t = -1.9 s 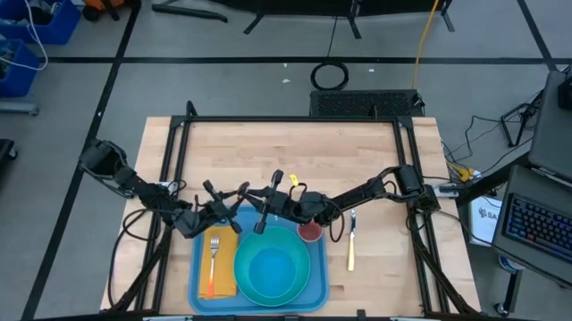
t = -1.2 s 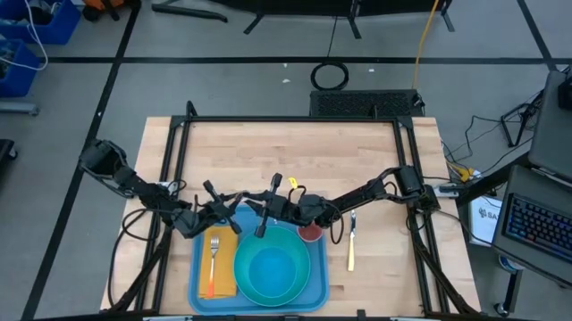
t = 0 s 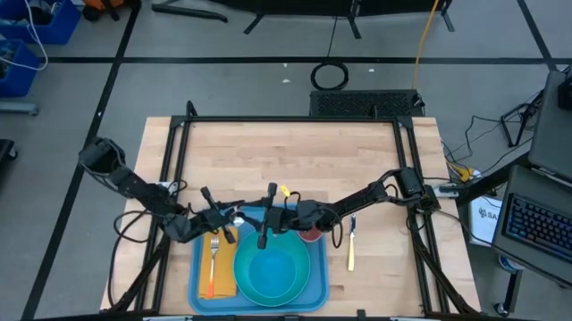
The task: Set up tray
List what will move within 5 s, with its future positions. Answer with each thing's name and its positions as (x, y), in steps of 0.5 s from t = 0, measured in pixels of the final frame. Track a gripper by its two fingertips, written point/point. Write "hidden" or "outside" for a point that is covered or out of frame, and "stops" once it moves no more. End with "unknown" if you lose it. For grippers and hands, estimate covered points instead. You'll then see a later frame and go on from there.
orange-handled spoon: (237, 220) (225, 219) (227, 217) (230, 221) (234, 222) (235, 222) (235, 222) (235, 222) (234, 223) (234, 225) (235, 232)
robot's left gripper: (244, 201)/(244, 201) (237, 206)/(237, 206) (239, 217)/(239, 218) (240, 227)/(240, 227) (242, 227)/(242, 227) (243, 228)/(243, 228) (243, 228)/(243, 229) (242, 224)/(243, 228) (240, 213)/(243, 231) (231, 208)/(233, 230) (220, 200)/(225, 223)
robot's right gripper: (236, 212)/(238, 203) (237, 224)/(239, 212) (240, 225)/(243, 213) (238, 221)/(241, 207) (236, 217)/(238, 203) (235, 215)/(236, 204) (233, 209)/(234, 209) stops

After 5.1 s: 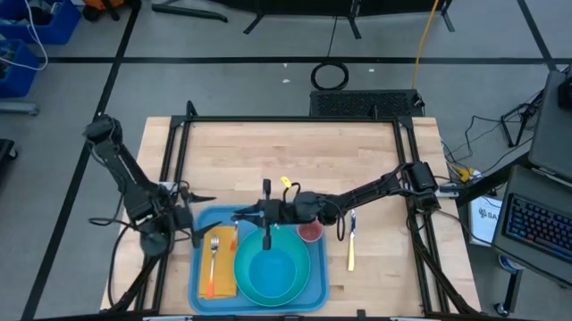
orange-handled spoon: (235, 234) (233, 243) (219, 256) (218, 258) (218, 259) (217, 261) stops
robot's right gripper: (234, 212)/(234, 212) (231, 217)/(231, 217) (214, 227)/(214, 227) (214, 228)/(214, 228) (212, 236)/(212, 236) (212, 233)/(212, 232) stops

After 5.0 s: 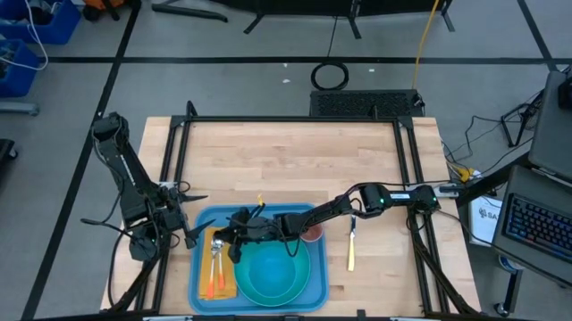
robot's right gripper: (215, 235)/(216, 233) (216, 236)/(217, 233) (216, 240)/(217, 233) (217, 240)/(219, 233) (218, 242)/(220, 233) stops

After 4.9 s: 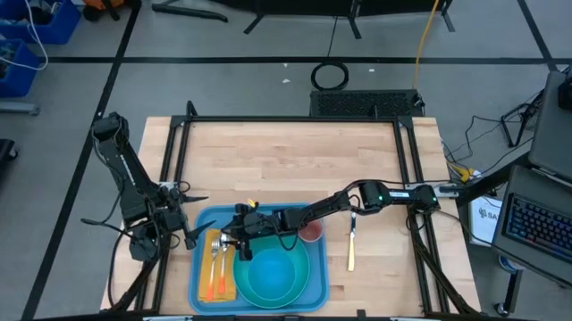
robot's right gripper: (222, 241)/(222, 229) (218, 249)/(218, 236) (227, 252)/(227, 238) (280, 256)/(282, 249) (308, 279)/(308, 279) (302, 286)/(302, 286) (294, 279)/(294, 279) (298, 281)/(298, 281) (303, 278)/(303, 278) (306, 273)/(306, 273) (304, 272)/(304, 272)

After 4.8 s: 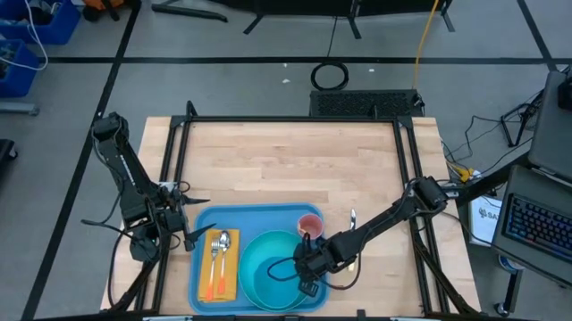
cream-handled knife: (351, 240) (351, 240) (351, 240) (351, 240) (351, 240) (351, 240) (351, 240) (352, 239) (351, 239) (346, 235) (342, 225)
robot's right gripper: (305, 273)/(305, 273) (302, 274)/(302, 274) (295, 272)/(295, 272) (299, 272)/(299, 272) (308, 260)/(308, 260) (335, 247)/(335, 247) (349, 249)/(352, 247) (345, 254)/(355, 250) (351, 256)/(357, 253) (355, 253)/(357, 252) (346, 241)/(348, 239)

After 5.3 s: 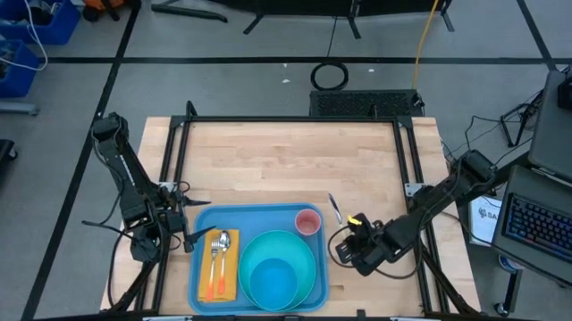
cream-handled knife: (341, 223) (328, 222) (315, 226) (306, 231) (298, 236) (291, 241) (279, 241) (270, 242) stops
robot's left gripper: (211, 203)/(216, 227) (212, 204)/(216, 227) (212, 205)/(216, 228) (213, 206)/(216, 229) (216, 202)/(221, 224) (230, 213)/(228, 237) (241, 226)/(229, 251) (257, 228)/(244, 251) (272, 239)/(258, 262) (275, 241)/(261, 262) (273, 244)/(266, 255)
robot's right gripper: (344, 239)/(346, 238) (331, 237)/(333, 235) (316, 238)/(317, 235) (302, 249)/(301, 245) (293, 248)/(292, 245) (288, 248)/(286, 244) (275, 247)/(273, 243) (265, 247)/(263, 244) stops

